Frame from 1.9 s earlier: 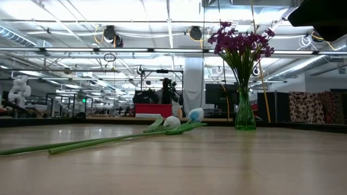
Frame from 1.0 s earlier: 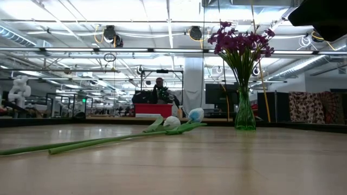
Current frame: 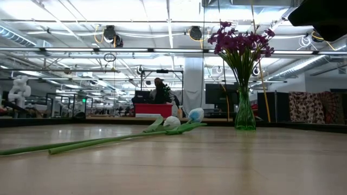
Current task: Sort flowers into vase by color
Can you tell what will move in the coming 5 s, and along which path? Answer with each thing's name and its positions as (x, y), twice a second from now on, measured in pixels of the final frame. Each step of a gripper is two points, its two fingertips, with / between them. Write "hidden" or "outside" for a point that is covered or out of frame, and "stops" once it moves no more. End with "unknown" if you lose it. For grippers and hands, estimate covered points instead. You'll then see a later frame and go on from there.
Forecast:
robot's right gripper: outside/(293, 20) outside/(293, 20) outside/(293, 20) outside/(294, 20) outside/(294, 20) outside/(294, 20) outside/(294, 21) outside/(294, 21) outside/(293, 21) outside/(293, 21) outside/(285, 23)

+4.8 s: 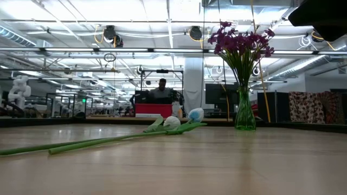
blue and white tulip: (144, 134) (144, 134) (144, 134) (144, 134) (144, 134) (144, 134) (144, 134) (145, 134) (147, 134) (149, 134) (155, 131)
robot's left gripper: outside (157, 15)/(157, 14) (168, 55)/(168, 55) (165, 76)/(165, 75) (157, 88)/(157, 87) (149, 113)/(149, 113) (146, 113)/(147, 110) (142, 123)/(146, 121) (141, 135)/(145, 136) stops
robot's right gripper: outside/(293, 21) outside/(277, 27) (271, 16)/(250, 35) (263, 20)/(246, 38) stops

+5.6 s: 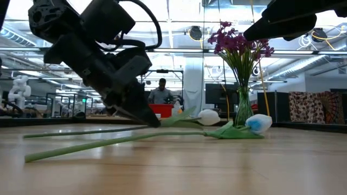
white tulip: (140, 127) (124, 87) (109, 46) (93, 6) hidden (126, 1) hidden hidden hidden hidden hidden
robot's left gripper: (156, 125)/(156, 125) (179, 102)/(179, 102) (161, 66)/(161, 66) outside outside outside outside outside outside outside outside
robot's right gripper: (263, 20)/(246, 38) (262, 20)/(246, 38) (260, 19)/(245, 38) outside/(219, 7) outside outside outside outside outside outside outside

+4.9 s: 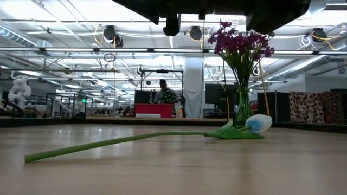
robot's right gripper: outside outside outside outside (167, 4)/(167, 5) (169, 9)/(169, 9) (167, 16)/(167, 16) (171, 22)/(171, 22) stops

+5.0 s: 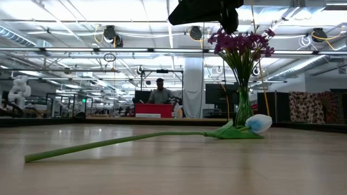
robot's right gripper: (172, 23)/(172, 23) (170, 12)/(178, 24) (169, 12)/(181, 29) stops

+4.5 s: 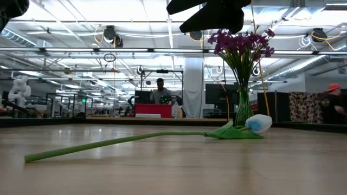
robot's right gripper: (170, 13)/(181, 30) (170, 13)/(181, 30) (170, 13)/(181, 30) (170, 13)/(181, 30) (170, 13)/(181, 30) (169, 12)/(180, 30) (180, 24)/(190, 42) (196, 86)/(203, 91) (217, 123)/(213, 113) (213, 126)/(210, 120) (221, 139)/(213, 129)

